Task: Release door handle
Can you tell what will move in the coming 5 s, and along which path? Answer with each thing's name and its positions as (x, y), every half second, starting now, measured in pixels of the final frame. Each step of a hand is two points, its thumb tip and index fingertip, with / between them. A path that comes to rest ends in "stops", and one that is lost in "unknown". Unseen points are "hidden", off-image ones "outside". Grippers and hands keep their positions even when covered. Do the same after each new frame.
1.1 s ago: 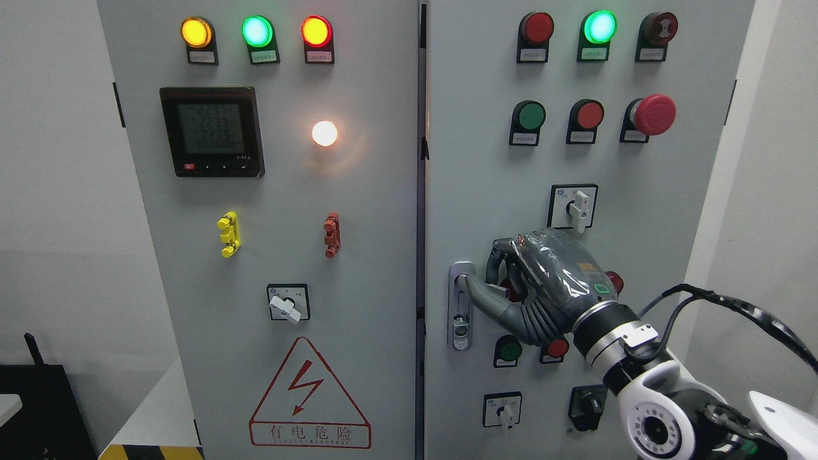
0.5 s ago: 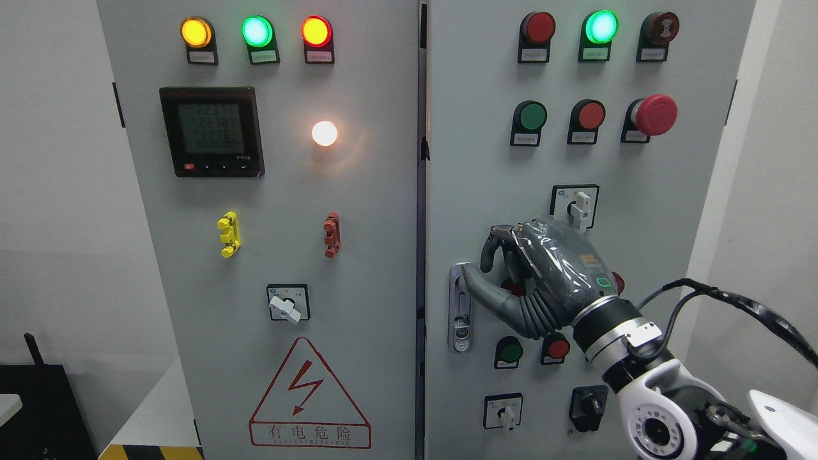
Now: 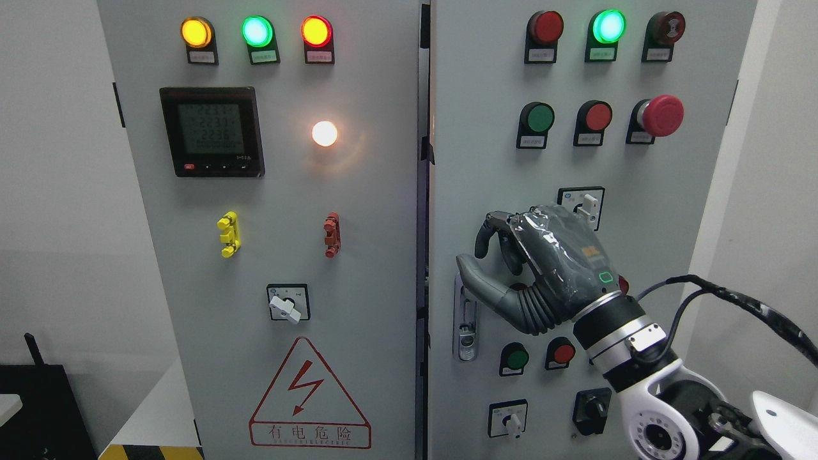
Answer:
grey cabinet door with buttons and lever handle: (575, 225) (579, 225) (584, 225) (589, 225) (596, 225) (606, 225) (619, 225) (628, 225) stops
grey five-fingered robot hand: (461, 258)/(479, 256) (465, 262)/(484, 256) (472, 255)/(491, 247) (478, 242)/(497, 233) (481, 242)/(501, 232) (496, 249)/(518, 237) (530, 248)/(553, 237) (578, 254)/(599, 241) (657, 265)/(675, 255) (734, 257)/(754, 253) outside

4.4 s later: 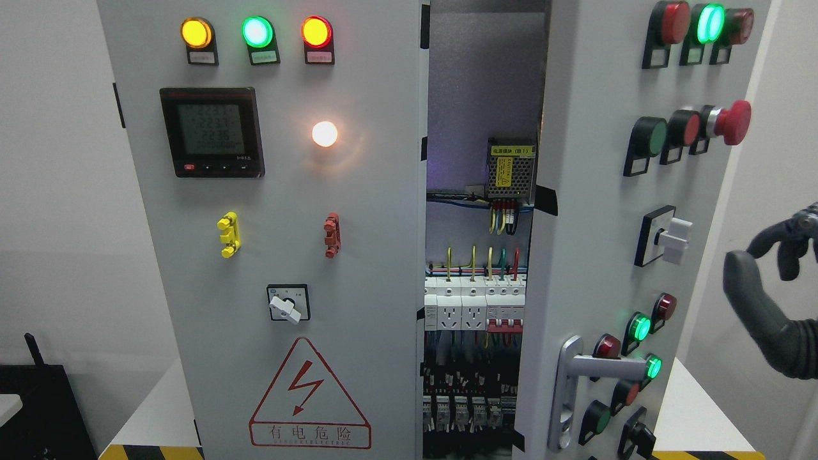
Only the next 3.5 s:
robot's right hand: (760, 266) outside outside outside outside outside outside outside

